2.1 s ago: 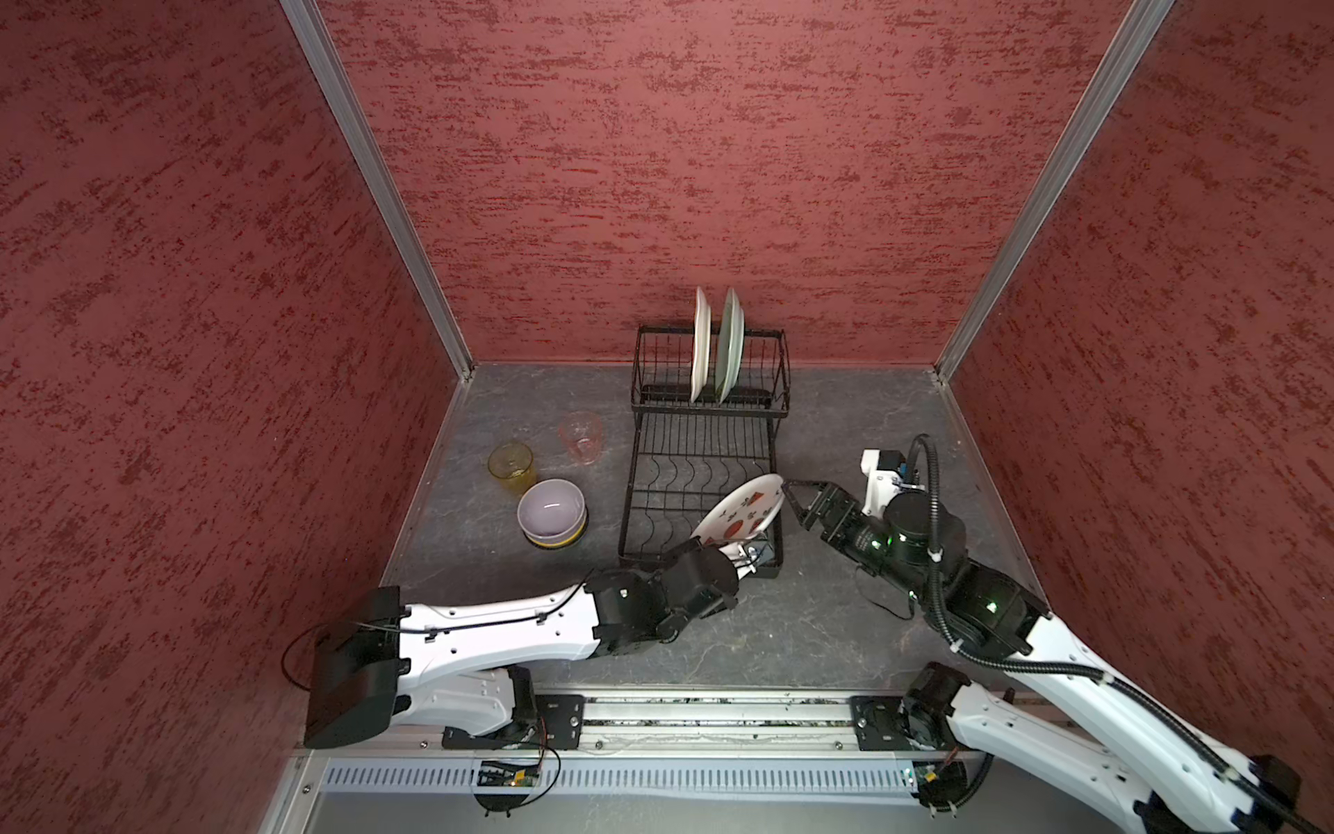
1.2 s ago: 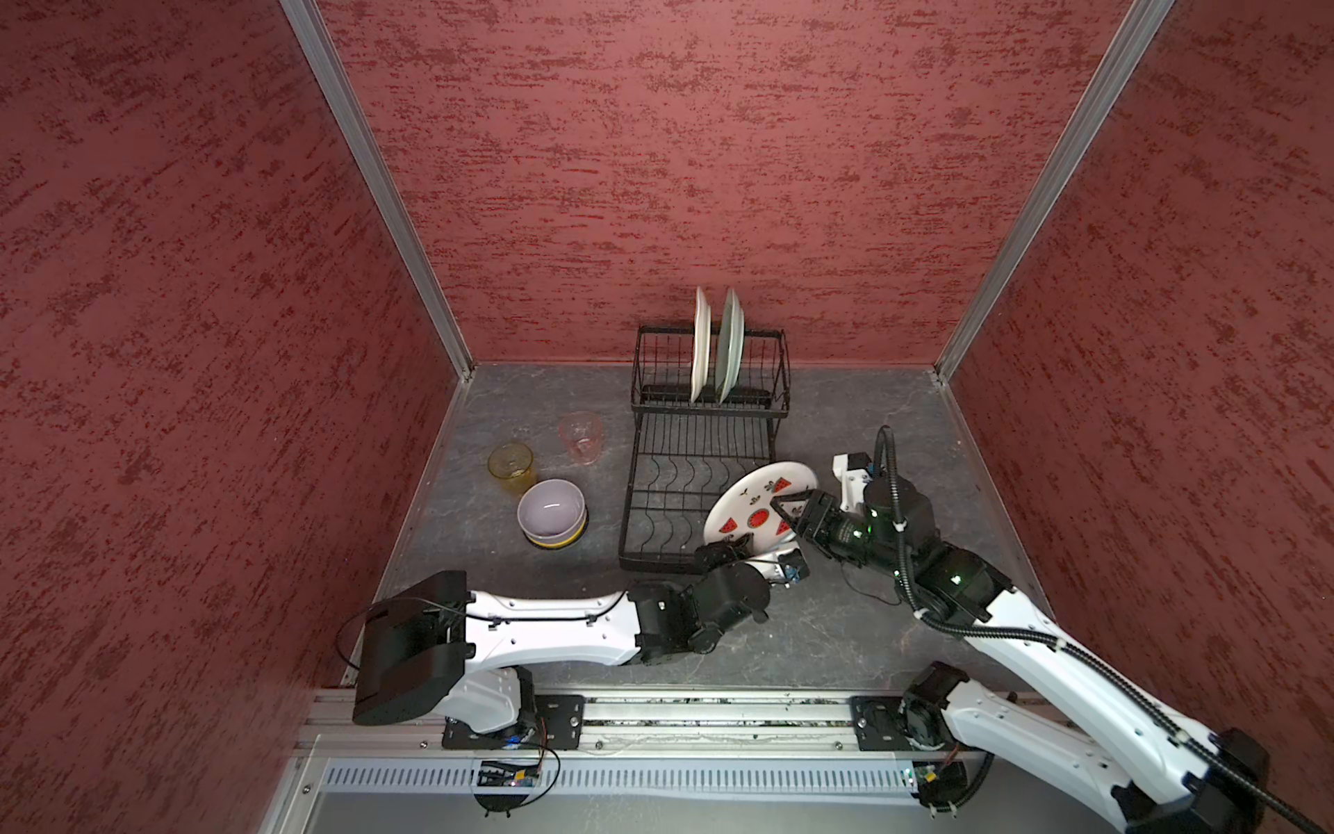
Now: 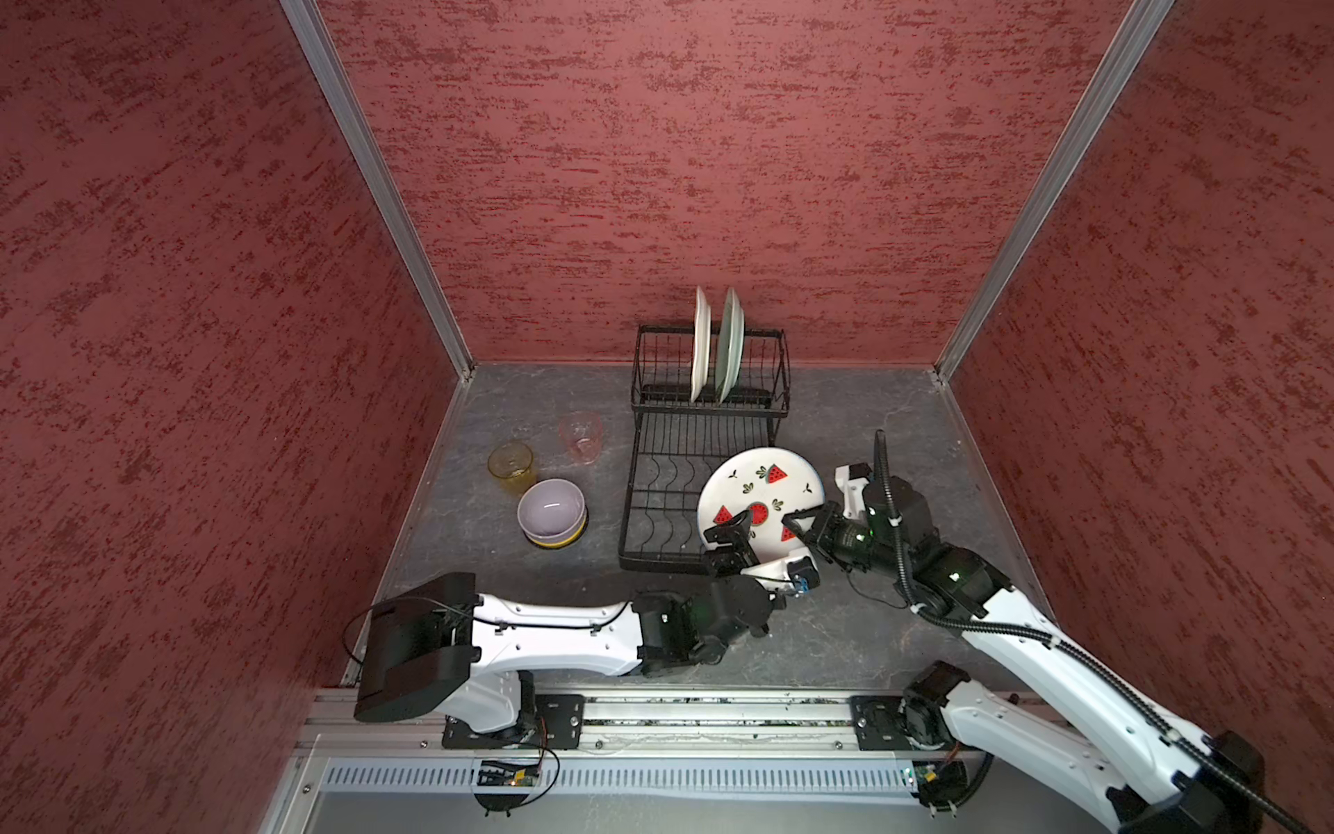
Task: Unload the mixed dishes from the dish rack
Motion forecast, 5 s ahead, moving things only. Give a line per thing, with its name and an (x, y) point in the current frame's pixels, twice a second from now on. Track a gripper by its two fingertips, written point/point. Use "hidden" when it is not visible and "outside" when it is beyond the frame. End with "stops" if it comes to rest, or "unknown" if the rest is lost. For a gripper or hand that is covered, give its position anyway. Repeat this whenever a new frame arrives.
white plate with watermelon pattern: (761, 505) (780, 502) (813, 511) (847, 519) (862, 523) (851, 522) (842, 518) (839, 522) stops
robot's left gripper: (750, 513)/(777, 564) (748, 513)/(782, 565) (744, 501)/(782, 551) (734, 484)/(779, 530) (718, 480)/(765, 524) (699, 477)/(749, 518) (692, 476)/(743, 514) (689, 475)/(739, 513) (684, 476)/(735, 512) (683, 460)/(739, 492) (659, 421)/(717, 438)
robot's right gripper: (784, 519)/(788, 523) (803, 518)/(807, 522) (849, 533)/(853, 539) (874, 542)/(878, 548) (879, 543)/(883, 550) (866, 544)/(869, 551) (854, 531)/(857, 538) (852, 535)/(860, 552) (848, 533)/(868, 571) (842, 522)/(868, 564) (841, 504)/(868, 538)

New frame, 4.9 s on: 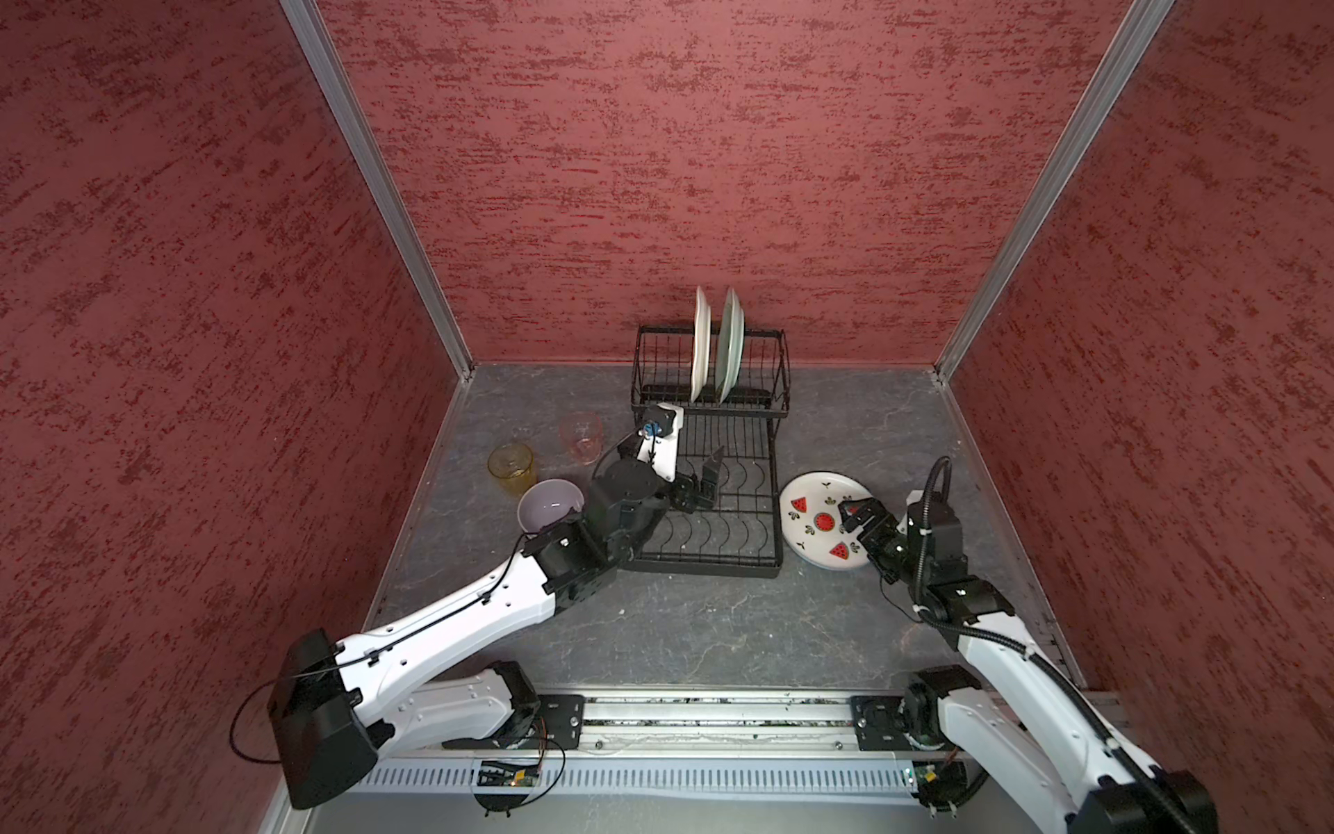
cream plate with floral pattern: (700, 344) (700, 344) (700, 344) (700, 344) (698, 344) (695, 342) (694, 342) (694, 342) (687, 334) (679, 324) (671, 339)
robot's left gripper: (663, 430)/(721, 449) (654, 388)/(710, 396) (663, 369)/(716, 378) (677, 359)/(709, 365) (684, 352)/(709, 358) (691, 353)/(708, 358) (694, 354)/(701, 356) (695, 355)/(702, 356) (694, 352)/(702, 354) (688, 343)/(696, 346) (672, 357)/(681, 360)

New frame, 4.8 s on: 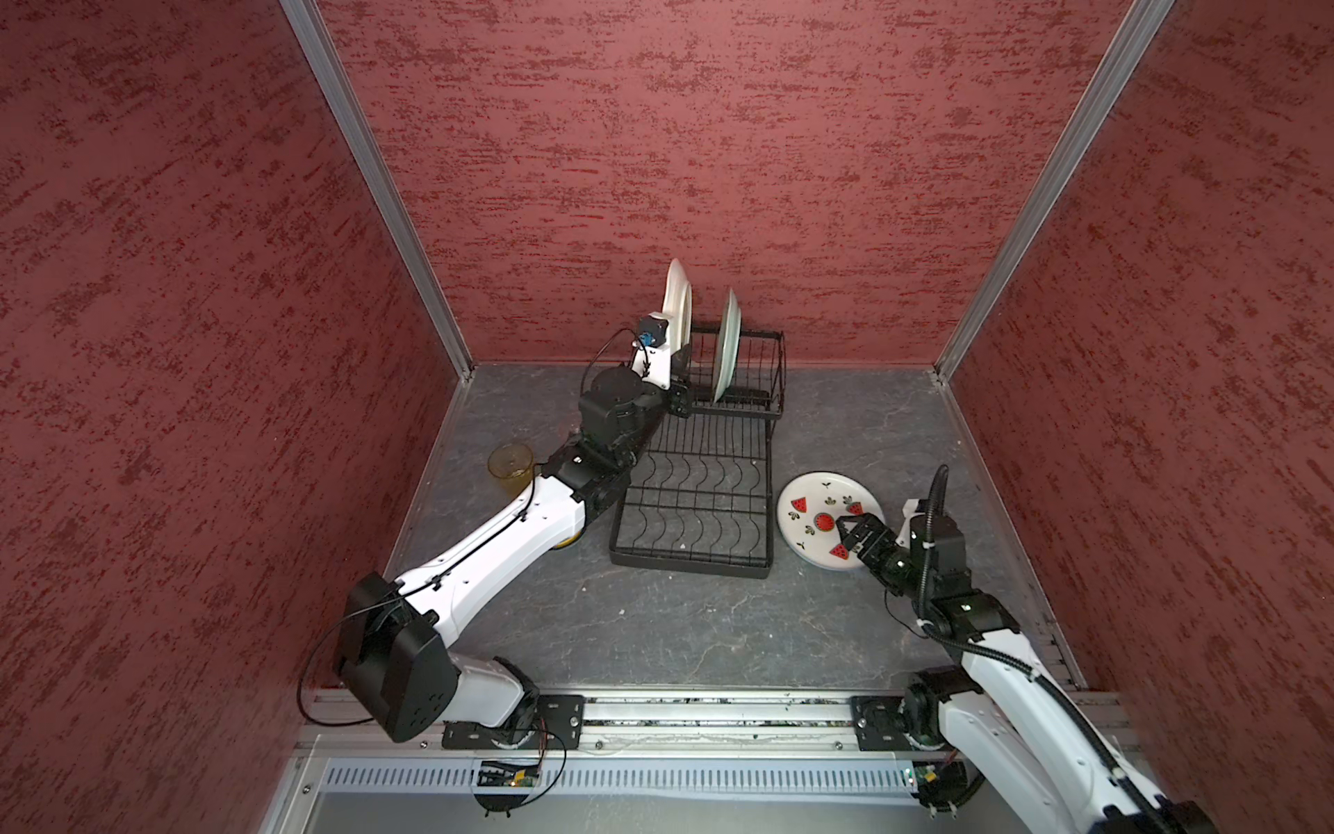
cream plate with floral pattern: (675, 319) (667, 361) (663, 427) (694, 490) (728, 497) (761, 504) (790, 515) (803, 520) stops
robot's left gripper: (678, 344)/(686, 346) (667, 390)/(676, 393) (665, 463)/(672, 468) (688, 515)/(694, 521) (726, 538)/(732, 546) (766, 527)/(771, 535) (776, 542)/(780, 550) (796, 537)/(799, 546) (787, 542)/(789, 550) (801, 514)/(823, 565) (791, 511)/(819, 568)
robot's right gripper: (838, 521)/(869, 552) (831, 514)/(863, 541) (820, 501)/(850, 523) (809, 492)/(829, 514) (810, 487)/(824, 514) (809, 489)/(822, 519) (808, 488)/(819, 519) (810, 502)/(817, 522) (811, 522)/(814, 533) stops

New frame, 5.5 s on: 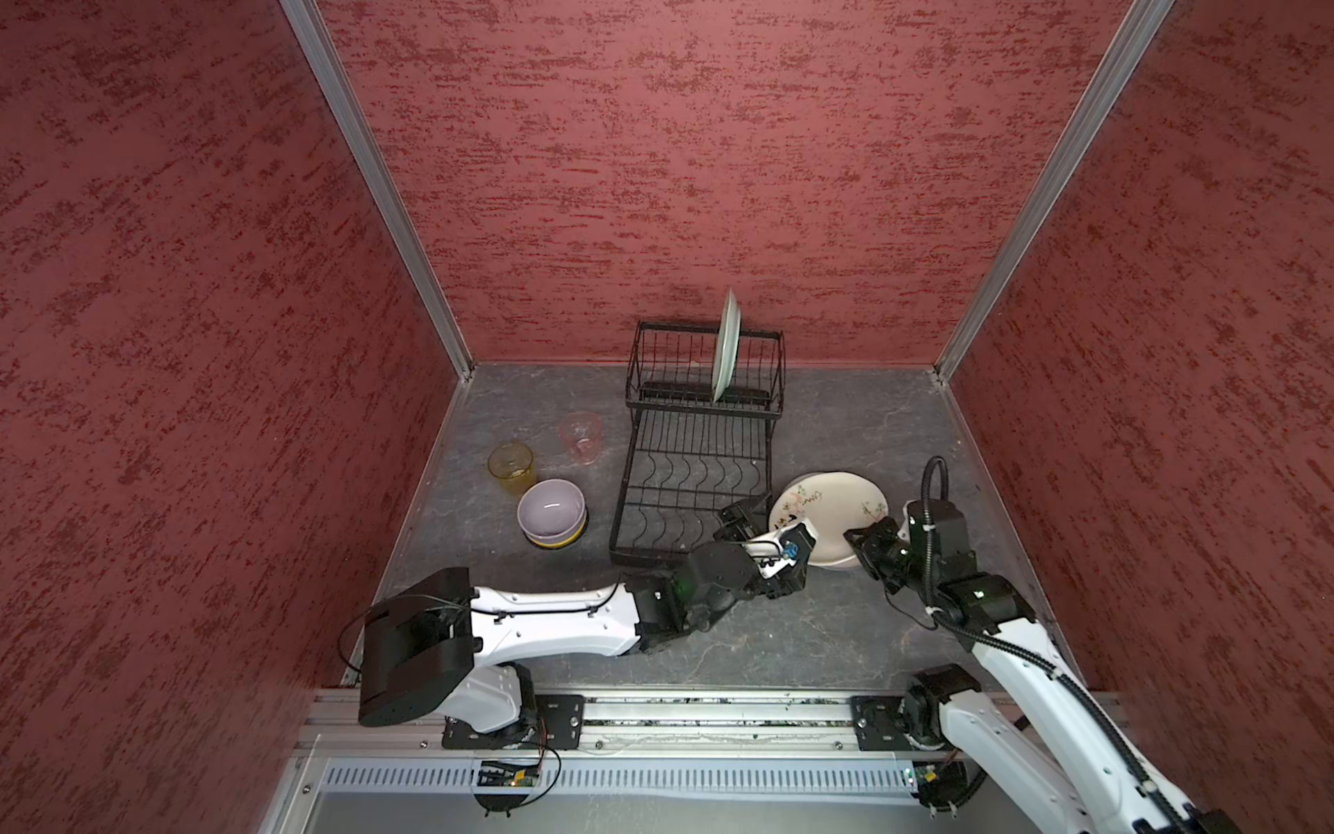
robot's left gripper: (769, 495)/(806, 548) (759, 489)/(800, 540) (749, 485)/(792, 534) (741, 483)/(786, 530) (739, 481)/(785, 527) (736, 479)/(783, 524) (736, 461)/(790, 500) (711, 446)/(767, 472) (681, 445)/(735, 459) (685, 407)/(737, 416) (692, 376)/(743, 387)
robot's right gripper: (846, 534)/(849, 540) (852, 541)/(856, 547) (845, 548)/(852, 561) (835, 536)/(855, 569) (832, 529)/(860, 569) (834, 515)/(860, 552) (831, 496)/(853, 525) (830, 490)/(848, 512) stops

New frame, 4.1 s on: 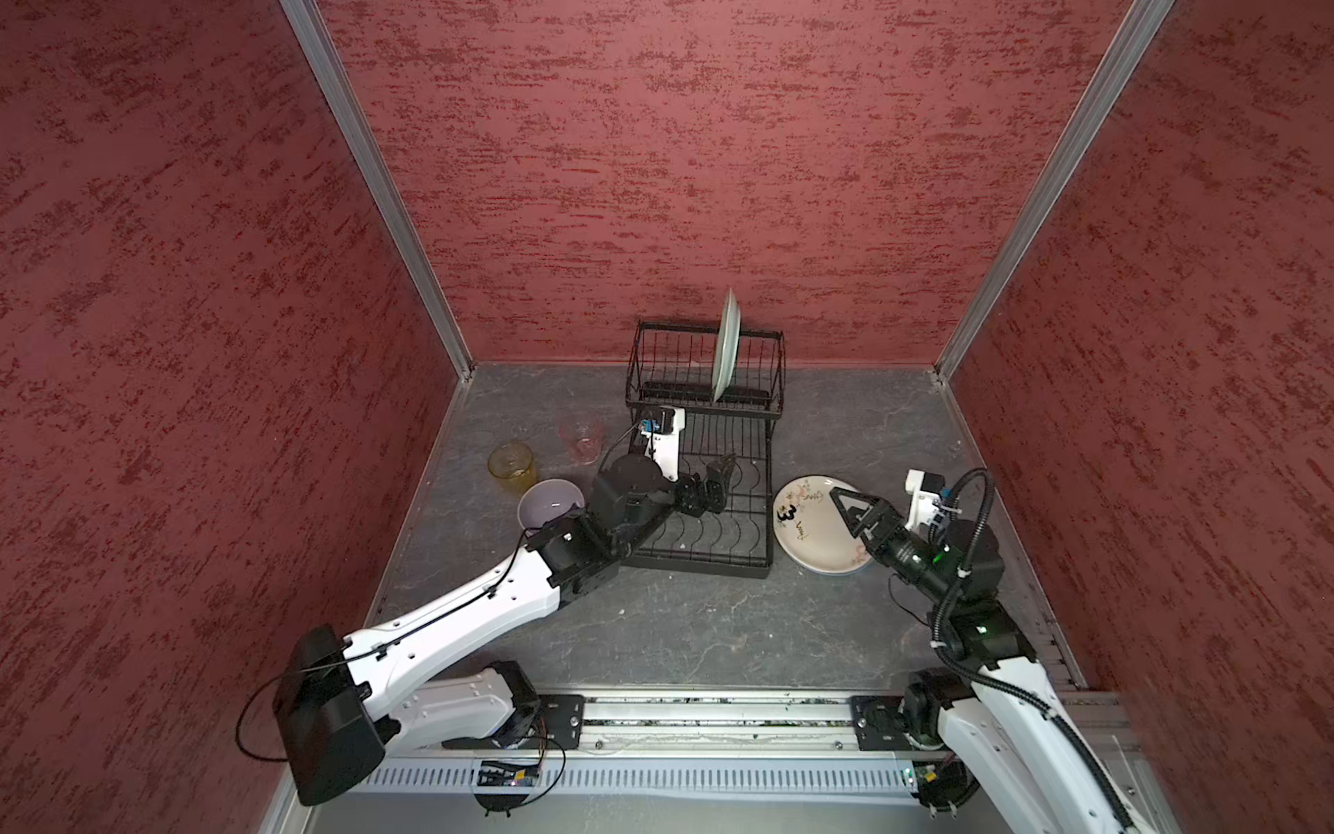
robot's left gripper: (678, 444)/(733, 457) (688, 399)/(740, 409) (692, 372)/(743, 382) (706, 350)/(756, 361) (710, 348)/(760, 359) (708, 354)/(748, 363) (713, 352)/(738, 358) stops

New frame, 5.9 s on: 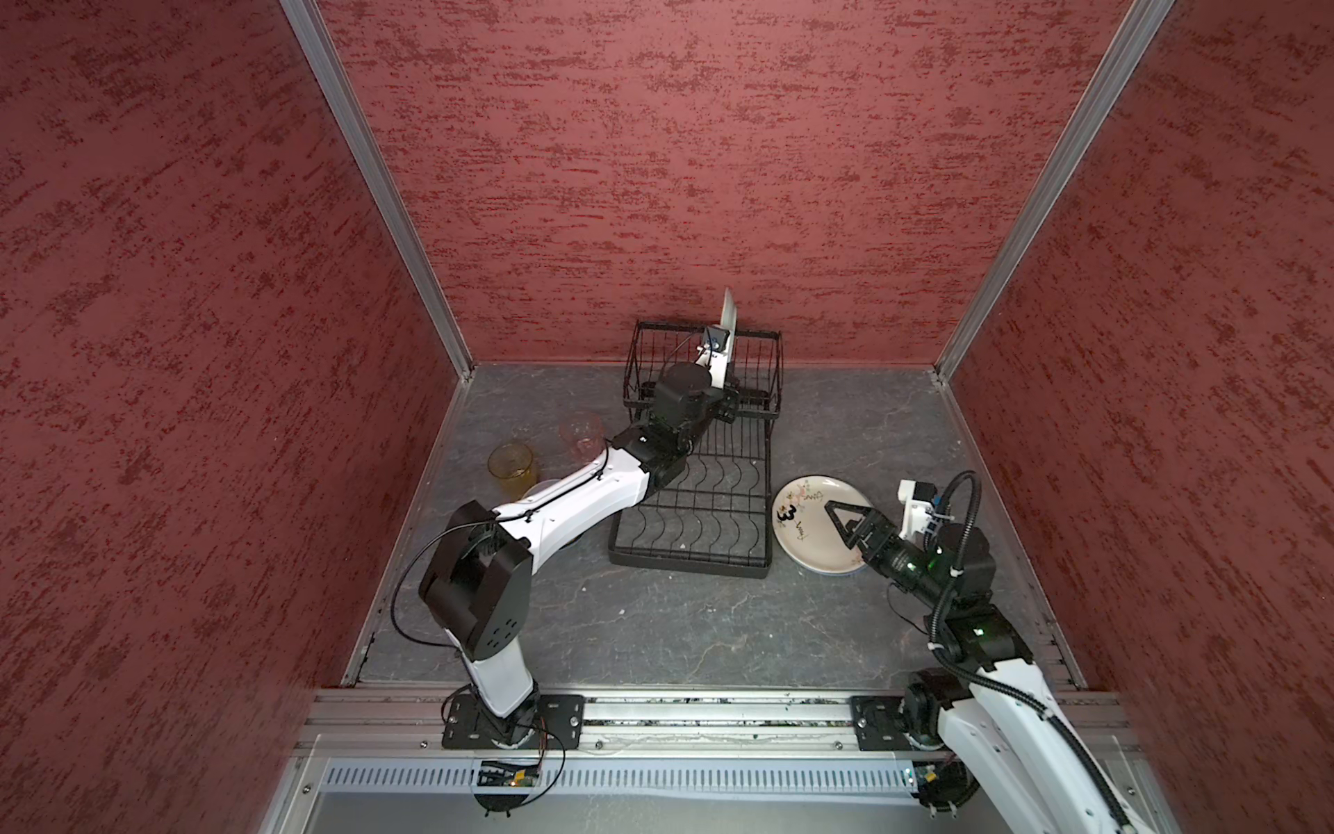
pale green plate: (725, 344) (725, 344) (727, 329) (725, 336) (715, 368) (706, 397) (702, 413) (709, 430) (710, 449) (713, 475) (723, 492)
robot's left gripper: (723, 360)/(730, 362) (724, 361)/(731, 364) (726, 352)/(733, 355) (723, 363)/(731, 366) (707, 389)/(715, 393) (700, 428)/(707, 432) (698, 442)/(705, 447) (704, 462)/(711, 467) (703, 481)/(709, 486) (709, 500)/(714, 505) (728, 522)/(733, 529)
robot's right gripper: (827, 505)/(846, 523) (827, 505)/(846, 523) (825, 507)/(845, 526) (825, 506)/(844, 526) (825, 506)/(844, 526) (822, 507)/(841, 526) (818, 503)/(836, 520) (810, 503)/(827, 517) (791, 504)/(806, 513) (786, 502)/(800, 511) (779, 507)/(793, 517)

